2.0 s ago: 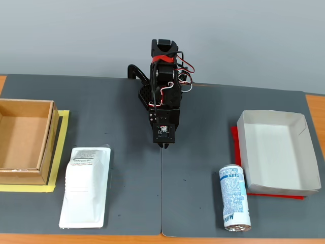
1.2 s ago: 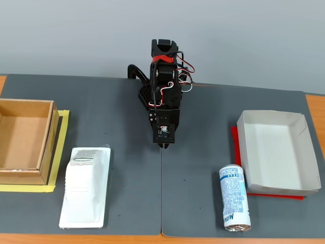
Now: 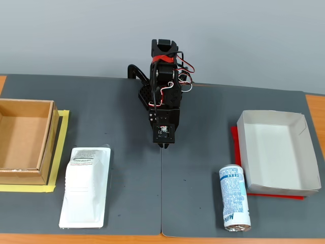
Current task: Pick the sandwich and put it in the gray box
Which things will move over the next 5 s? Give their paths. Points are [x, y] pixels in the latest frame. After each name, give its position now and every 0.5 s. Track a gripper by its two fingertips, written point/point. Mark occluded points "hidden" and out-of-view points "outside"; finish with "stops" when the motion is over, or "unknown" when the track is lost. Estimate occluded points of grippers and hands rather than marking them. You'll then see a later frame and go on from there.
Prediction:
gripper: [163, 148]/[163, 148] [163, 148]/[163, 148] [163, 148]/[163, 148] [163, 148]/[163, 148] [163, 148]/[163, 148] [163, 145]/[163, 145] [162, 145]/[161, 145] [140, 156]/[140, 156] [118, 160]/[118, 160] [98, 164]/[97, 164] [85, 166]/[84, 166]

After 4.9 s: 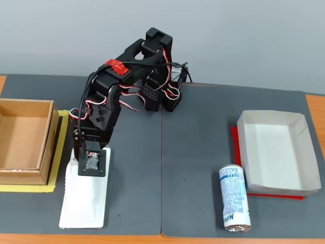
sandwich in white package: [85, 187] [85, 187] [85, 187] [85, 187] [84, 187] [83, 187] [83, 187] [83, 187] [108, 195] [159, 177] [214, 153]
gripper: [85, 165]/[85, 165] [87, 165]/[64, 164] [101, 167]/[69, 169] [102, 170]/[71, 173] [97, 173]/[67, 175] [96, 178]/[67, 180] [93, 177]/[86, 177] [93, 176]/[86, 176] [108, 183]/[102, 183] [150, 175]/[145, 176] [201, 153]/[196, 155]

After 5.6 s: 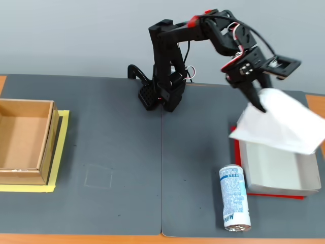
sandwich in white package: [281, 125] [298, 137] [309, 149] [300, 161] [291, 168] [288, 165] [286, 163] stops
gripper: [271, 107]/[268, 110] [308, 110]/[306, 114] [310, 134]/[308, 138] [306, 141]/[304, 145] [302, 137]/[296, 149] [303, 135]/[299, 144] [298, 139]/[298, 139] [231, 150]/[231, 150] [184, 146]/[183, 146] [170, 151]/[170, 151] [164, 154]/[164, 154]

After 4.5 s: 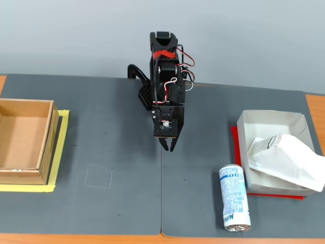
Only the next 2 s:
gripper: [170, 151]/[170, 151] [164, 154]/[164, 154] stops

